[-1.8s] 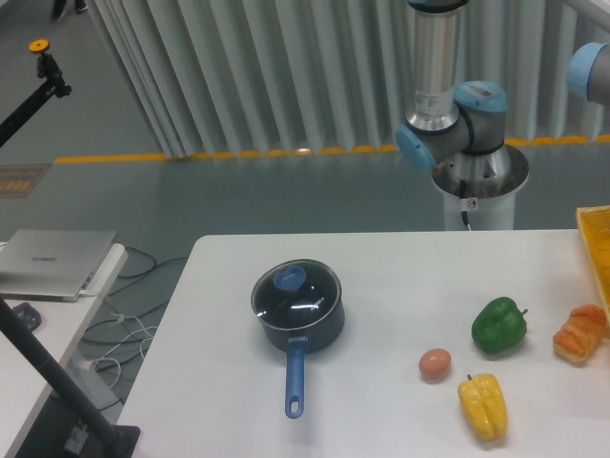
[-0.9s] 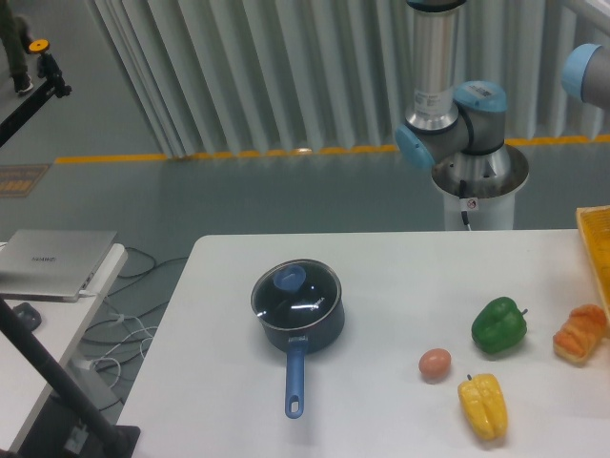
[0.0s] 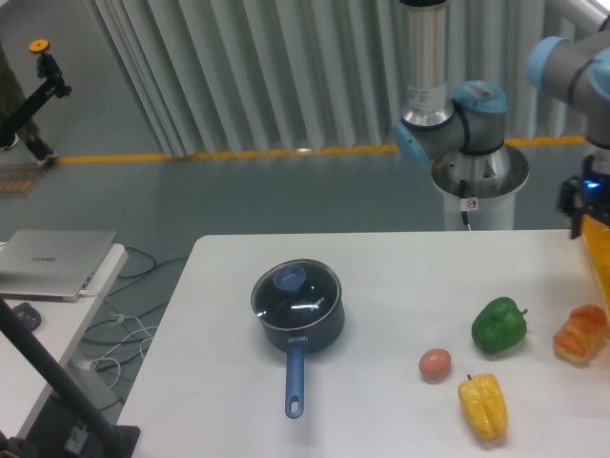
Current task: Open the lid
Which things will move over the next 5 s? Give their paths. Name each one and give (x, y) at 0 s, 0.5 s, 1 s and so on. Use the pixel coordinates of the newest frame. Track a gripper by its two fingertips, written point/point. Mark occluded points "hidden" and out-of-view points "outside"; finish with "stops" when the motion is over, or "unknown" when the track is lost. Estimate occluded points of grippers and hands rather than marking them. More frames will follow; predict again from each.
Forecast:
black two-finger gripper: (575, 238)/(608, 254) (485, 247)/(528, 263) (396, 257)/(446, 273) (329, 249)/(376, 260) (288, 244)/(332, 255) (265, 245)/(307, 257) (262, 252)/(302, 264) (265, 260)/(304, 272) (268, 269)/(307, 279) (269, 273)/(308, 282) (271, 276)/(309, 284)

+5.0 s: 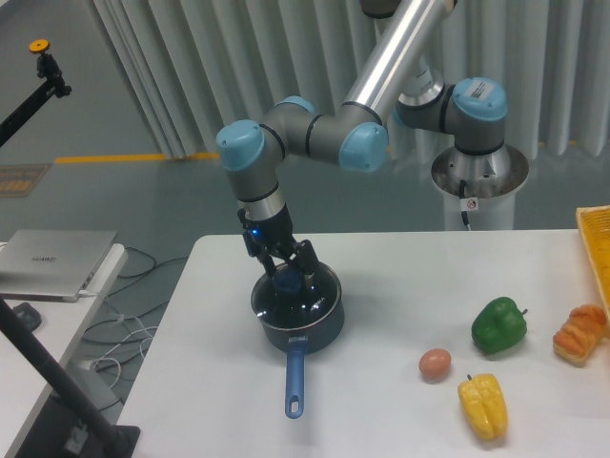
glass lid with blue knob: (295, 293) (295, 293) (295, 293) (295, 293) (294, 292) (302, 291) (319, 290) (363, 287) (407, 285) (459, 285) (506, 280)
black two-finger gripper: (271, 276)/(309, 284) (271, 279)/(308, 287) (272, 281)/(305, 289) (274, 282)/(301, 289) (274, 281)/(300, 288) (282, 280)/(309, 286) (299, 278)/(328, 285) (343, 273)/(373, 281) (386, 269)/(418, 279) (437, 267)/(470, 279) (484, 261)/(515, 275)

